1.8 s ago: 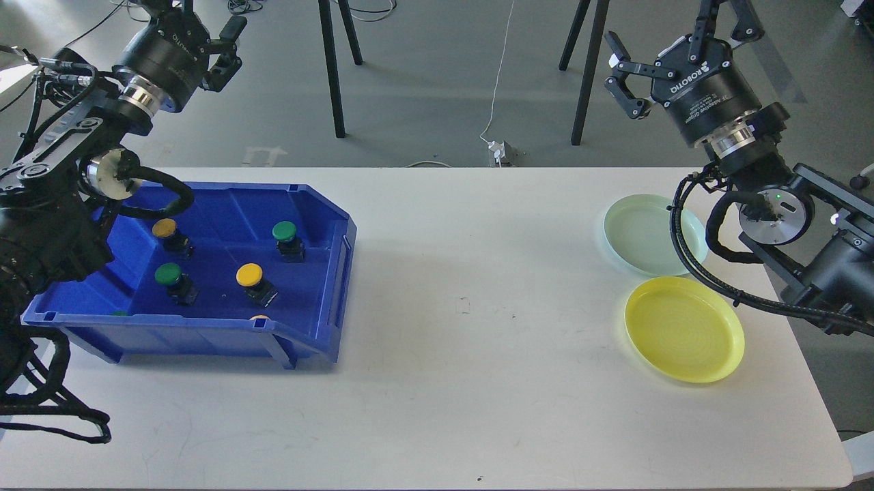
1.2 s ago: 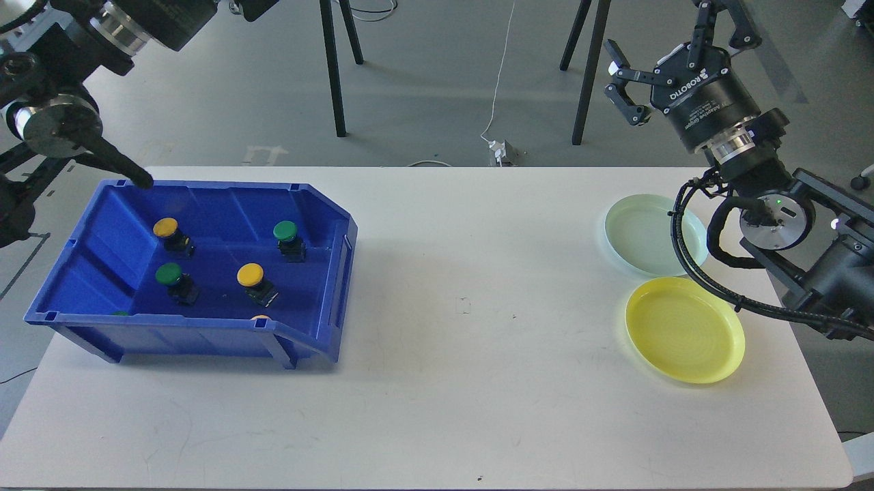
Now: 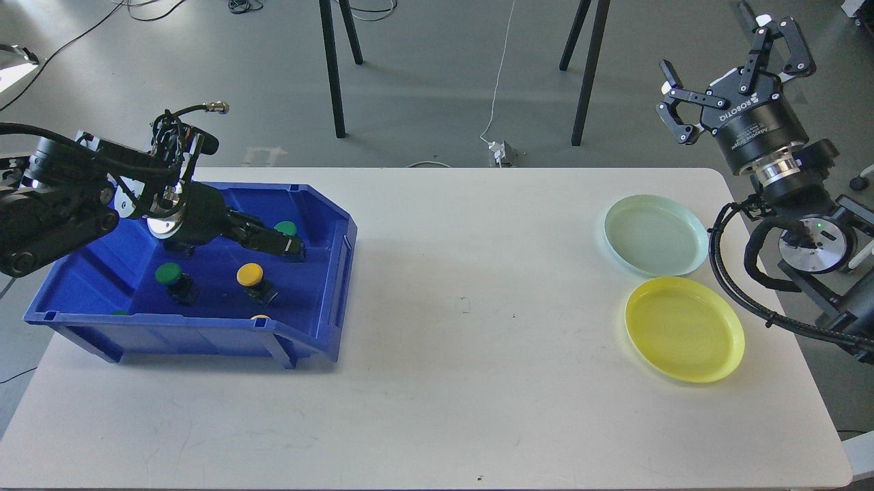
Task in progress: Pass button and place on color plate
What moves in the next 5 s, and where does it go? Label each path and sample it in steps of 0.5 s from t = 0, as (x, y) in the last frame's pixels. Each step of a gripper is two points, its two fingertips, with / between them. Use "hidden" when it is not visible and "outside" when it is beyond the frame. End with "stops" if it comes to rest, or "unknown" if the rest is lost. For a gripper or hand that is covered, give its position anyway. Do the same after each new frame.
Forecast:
yellow-capped push button: (255, 284) (255, 284) (256, 284) (257, 283) (257, 282) (254, 278) (225, 257) (312, 191) (410, 120) (440, 114) (442, 111)
robot's left gripper: (288, 243)/(247, 226) (280, 262)/(238, 246) (273, 279)/(231, 264) (269, 287)/(234, 275) (260, 290)/(241, 283) (254, 285)/(251, 284) (221, 263)/(217, 262) (237, 143)/(234, 142) (400, 123)/(399, 126) (431, 115)/(431, 120) (435, 118)/(435, 123)
robot's right gripper: (740, 5)/(667, 59) (737, 22)/(666, 73) (735, 37)/(666, 87) (739, 45)/(669, 94) (735, 55)/(666, 102) (732, 64)/(665, 110) (732, 69)/(665, 115) (751, 55)/(679, 101) (792, 29)/(712, 82) (596, 98)/(557, 153) (492, 81)/(460, 141)

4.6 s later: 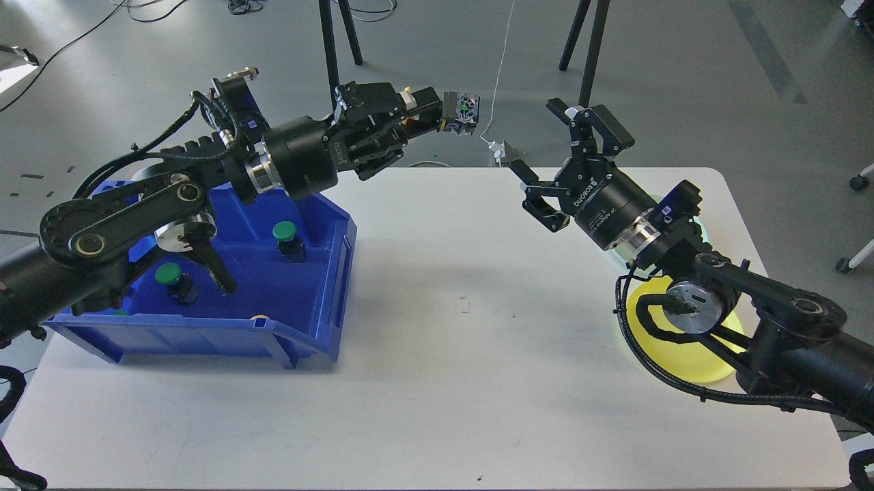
yellow-capped push button: (441, 110) (442, 112) (437, 108) (433, 103) (429, 101) (428, 99) (531, 142) (706, 216) (718, 296) (679, 315) (684, 302)
robot's left gripper: (433, 116)/(432, 120) (435, 118)/(435, 123) (429, 112)/(428, 117) (425, 108)/(425, 113) (422, 106)/(421, 111) (411, 82)/(411, 129) (404, 73)/(408, 127) stops
robot's right gripper: (553, 103)/(519, 159) (478, 86)/(449, 146) (467, 80)/(438, 141) (457, 70)/(432, 126) (434, 95)/(432, 99) (433, 95)/(433, 96) (495, 85)/(495, 86) (717, 198)/(717, 199) (740, 301)/(740, 301) (699, 303)/(704, 325) (702, 270)/(704, 301)

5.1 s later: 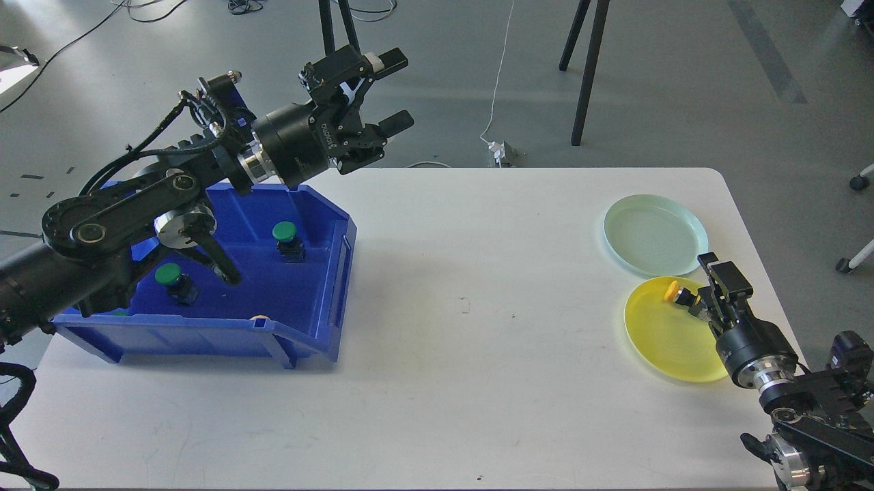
robot's left gripper: (402, 69)/(408, 126) (340, 42)/(356, 102) outside/(122, 61) (199, 51)/(161, 63) (164, 247)/(118, 213) (174, 268)/(128, 243) (183, 272)/(138, 249) (184, 287)/(143, 267) (176, 302)/(144, 286) (179, 297)/(144, 282) (186, 290)/(151, 276)
robot's right gripper: (703, 258)/(703, 290) (738, 96)/(714, 139) outside outside outside/(635, 12) outside/(635, 22) outside/(634, 33) outside/(633, 37) outside/(633, 44) stops

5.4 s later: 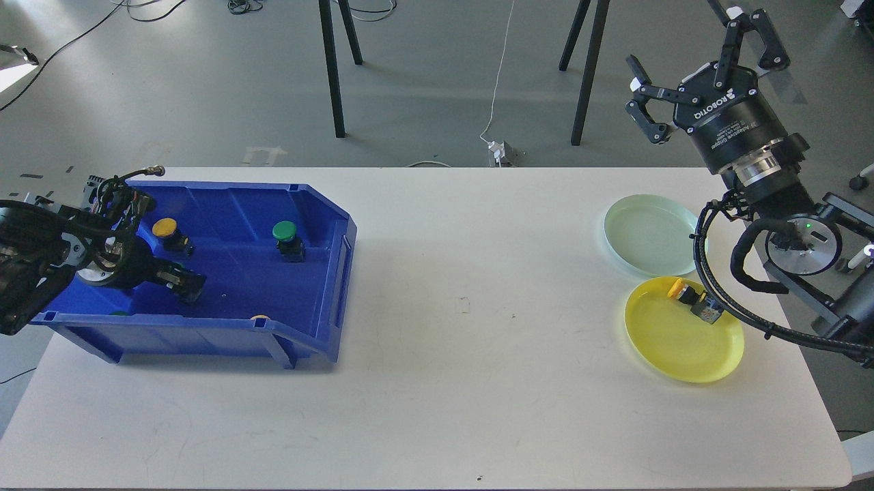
green-capped push button: (182, 282) (193, 252) (222, 95) (348, 91) (395, 105) (392, 102) (391, 102) (391, 104) (390, 103) (396, 100) (486, 103)
robot's left gripper: (186, 279)/(173, 274) (190, 263)/(183, 261) (212, 116)/(205, 115) (362, 68)/(362, 74) (386, 103)/(386, 110) (382, 100)/(382, 107) (381, 99)/(381, 107) (380, 100)/(380, 107) (378, 91)/(378, 112) (360, 71)/(365, 116) (350, 65)/(358, 113)
robot's right gripper: outside/(633, 52) outside/(634, 53) outside/(641, 50) outside/(648, 47) (542, 71)/(502, 126) (443, 72)/(415, 131) (416, 68)/(394, 116) (407, 82)/(399, 100) (404, 87)/(401, 94) (402, 90)/(400, 95) (512, 84)/(510, 87)

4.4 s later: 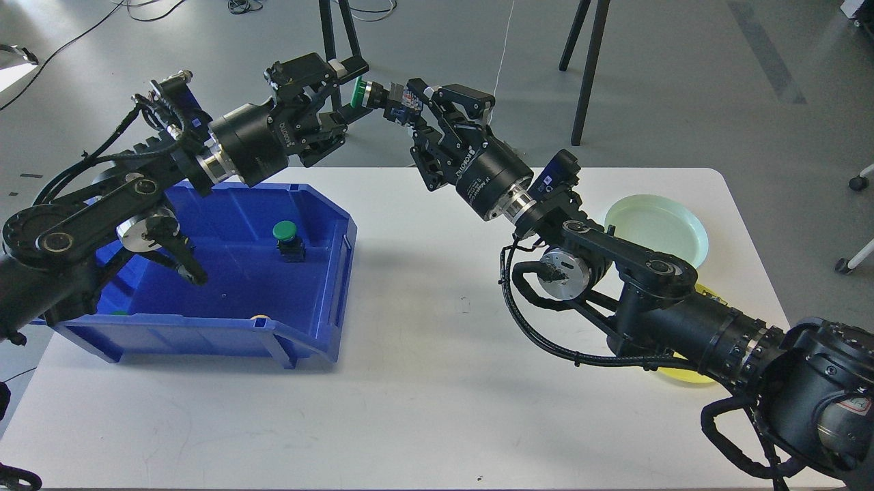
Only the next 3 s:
green-capped push button: (388, 101) (467, 95) (646, 165) (692, 204) (674, 233) (646, 239) (646, 239)
robot's left gripper: (360, 71)/(365, 116) (354, 67)/(361, 114) (347, 64)/(356, 113) (346, 66)/(355, 115) (346, 66)/(355, 115) (342, 62)/(354, 113) outside/(200, 46)
robot's right gripper: (402, 90)/(400, 95) (480, 85)/(478, 89) (700, 139)/(699, 142) (726, 197)/(729, 201) (687, 205)/(701, 221) (690, 177)/(711, 206) outside/(648, 11)

